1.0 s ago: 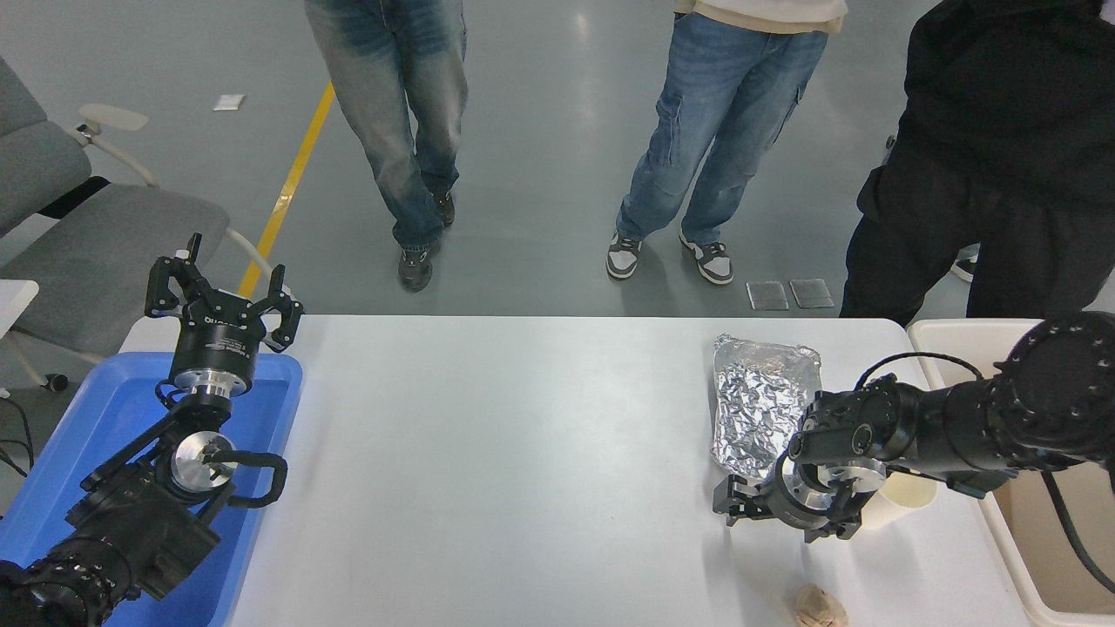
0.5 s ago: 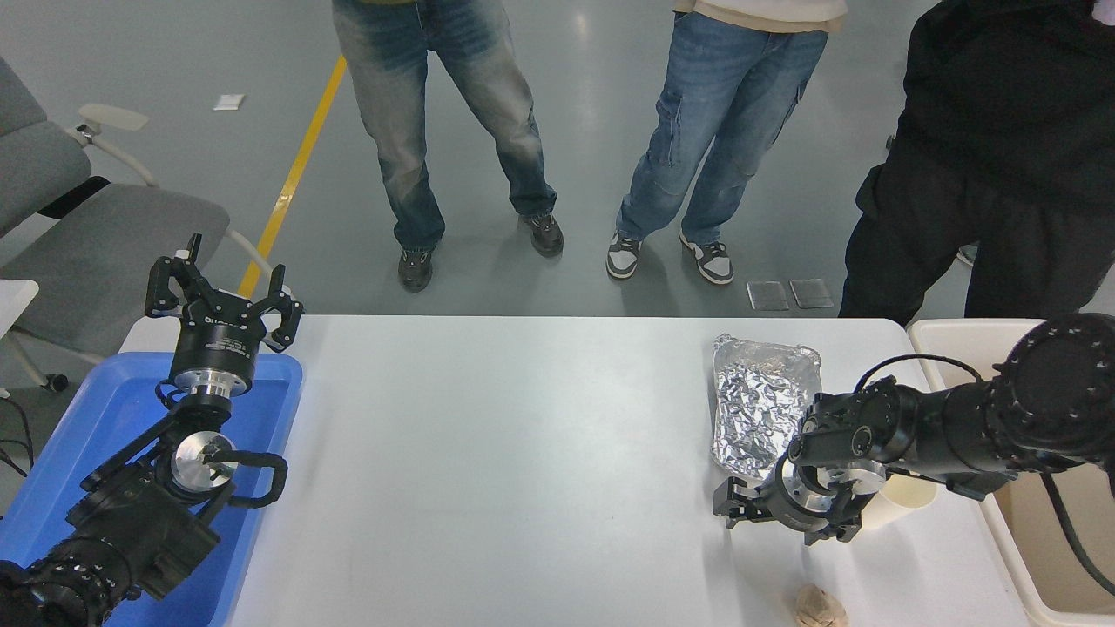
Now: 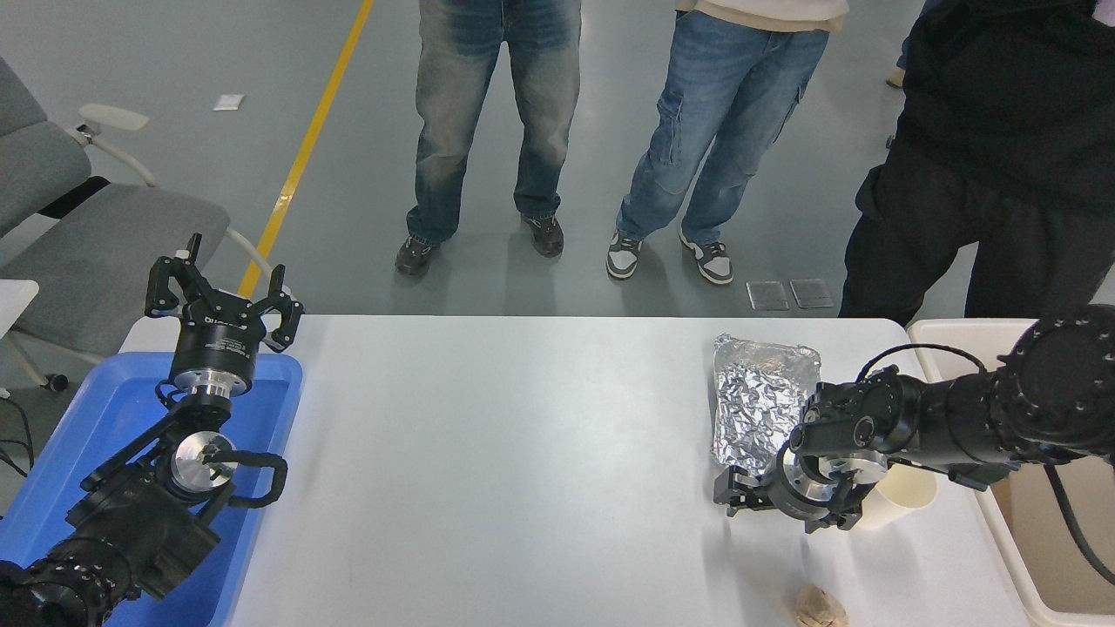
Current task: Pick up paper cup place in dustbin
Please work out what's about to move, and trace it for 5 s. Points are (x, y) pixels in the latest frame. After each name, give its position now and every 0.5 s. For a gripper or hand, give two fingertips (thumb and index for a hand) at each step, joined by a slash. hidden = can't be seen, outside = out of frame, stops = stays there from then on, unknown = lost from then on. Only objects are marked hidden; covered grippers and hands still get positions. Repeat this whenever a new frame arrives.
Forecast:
human hand on the left: outside outside outside outside (650, 30)/(641, 37) (679, 47)/(670, 56) (673, 59)/(666, 66) (676, 86)/(671, 93) (706, 104)/(697, 113) stops
human hand on the right: outside outside outside outside (895, 35)/(901, 45) (885, 35)/(873, 52) (865, 30)/(859, 42) (873, 18)/(876, 30) outside outside (895, 71)/(885, 84)
robot's right gripper: (734, 513)/(805, 530) (739, 508)/(810, 526) (745, 513)/(816, 530) (772, 514)/(850, 529) (799, 471)/(888, 485) (896, 313)/(1001, 336) (973, 297)/(1091, 323) (967, 419)/(1072, 443) (927, 468)/(1013, 497) (906, 482)/(969, 509) (922, 501)/(922, 501)

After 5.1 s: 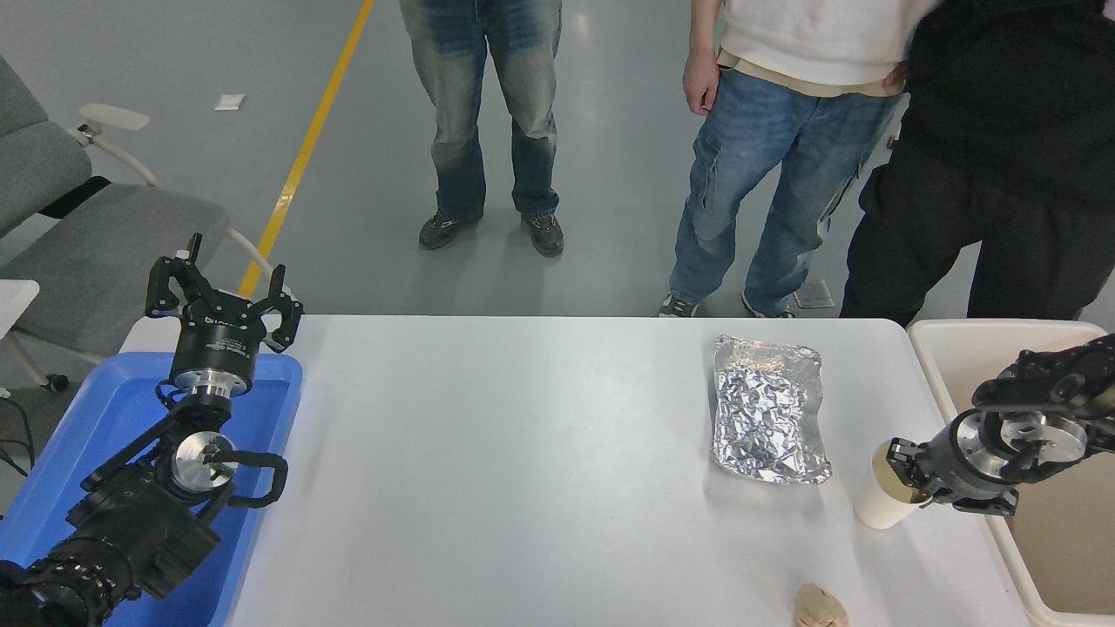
white paper cup: (894, 484) (897, 462) (932, 403) (980, 339) (1047, 340) (1101, 403) (1105, 435) (1094, 439) hidden hidden hidden
human hand on the left: (711, 106)/(702, 113) (728, 37)/(719, 55) (741, 56)/(732, 74) (751, 69)/(734, 86) (754, 75)/(737, 93) stops
robot's right gripper: (920, 502)/(920, 502) (922, 483)/(922, 483) (964, 414)/(964, 414) (1009, 342)/(1009, 342) (1084, 358)/(1084, 358) outside outside (1105, 443)/outside (1110, 431)/outside (1074, 406)/outside (969, 376)/(1051, 419)

